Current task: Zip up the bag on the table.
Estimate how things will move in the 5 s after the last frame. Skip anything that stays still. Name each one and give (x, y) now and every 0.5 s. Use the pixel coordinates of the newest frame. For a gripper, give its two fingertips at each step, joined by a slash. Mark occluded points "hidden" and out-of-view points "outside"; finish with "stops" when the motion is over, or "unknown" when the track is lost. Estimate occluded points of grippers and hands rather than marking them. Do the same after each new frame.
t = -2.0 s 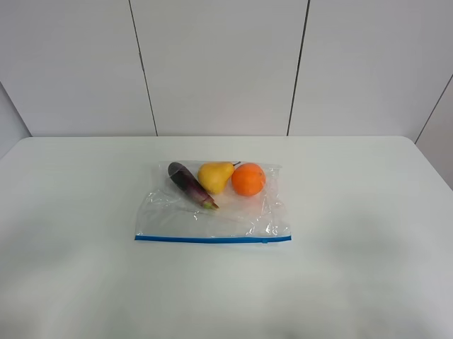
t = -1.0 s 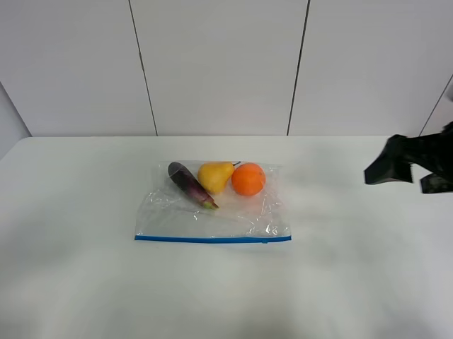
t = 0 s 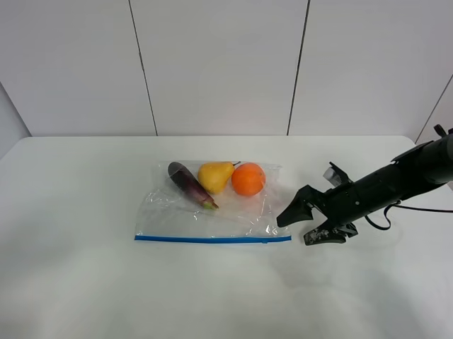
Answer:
clear zip bag with blue zipper holding produce: (214, 202) (214, 202) (214, 202) (214, 201) (213, 200) (211, 196) (204, 175) (204, 169) stops
right gripper: (278, 226)/(306, 244) (266, 235)/(293, 251) (272, 237)/(288, 248) (278, 242)/(283, 245) (277, 240)/(281, 243) (273, 231)/(276, 234) (259, 193)/(262, 197) (256, 177)/(258, 183) stops

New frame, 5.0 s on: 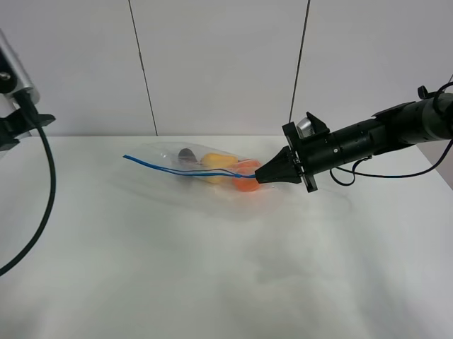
left gripper: (54, 118)/(27, 90) (154, 165)/(137, 118) (229, 196)/(221, 138) (244, 194)/(236, 151) (244, 186)/(240, 160) (242, 179)/(241, 170) (241, 177)/(241, 174) (240, 177)/(240, 174) (219, 164)/(219, 162) (179, 148)/(179, 145) (143, 140)/(143, 138)

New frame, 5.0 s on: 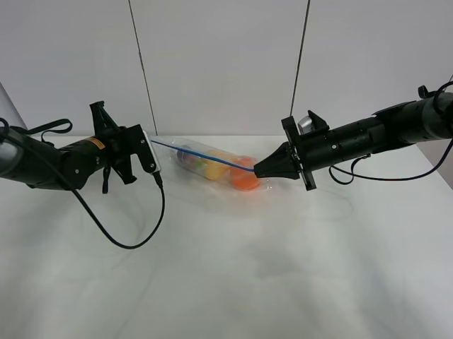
left gripper: (143, 140)/(143, 138) (138, 140)/(137, 138) (133, 144)/(129, 137) (105, 148)/(95, 137) (101, 151)/(98, 135) (96, 152)/(132, 149) (68, 178)/(113, 174) (43, 186)/(91, 185) (23, 190)/(75, 191) (0, 227)/(38, 226) outside

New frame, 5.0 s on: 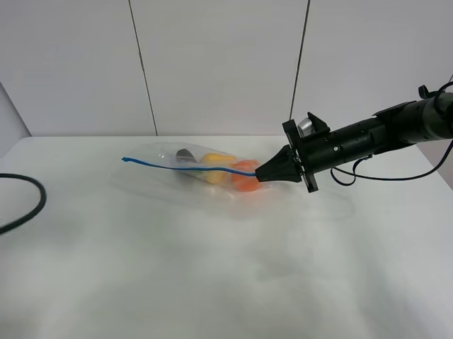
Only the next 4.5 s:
clear zip bag with blue zipper holding produce: (204, 168) (204, 169) (204, 169) (203, 189) (202, 198) stops
right gripper: (256, 175)/(258, 181) (256, 176)/(258, 181) (256, 176)/(258, 182) (283, 165)/(311, 172) (333, 160)/(378, 162) (361, 157)/(413, 158) (380, 214)/(443, 209) (417, 267)/(452, 263) outside outside

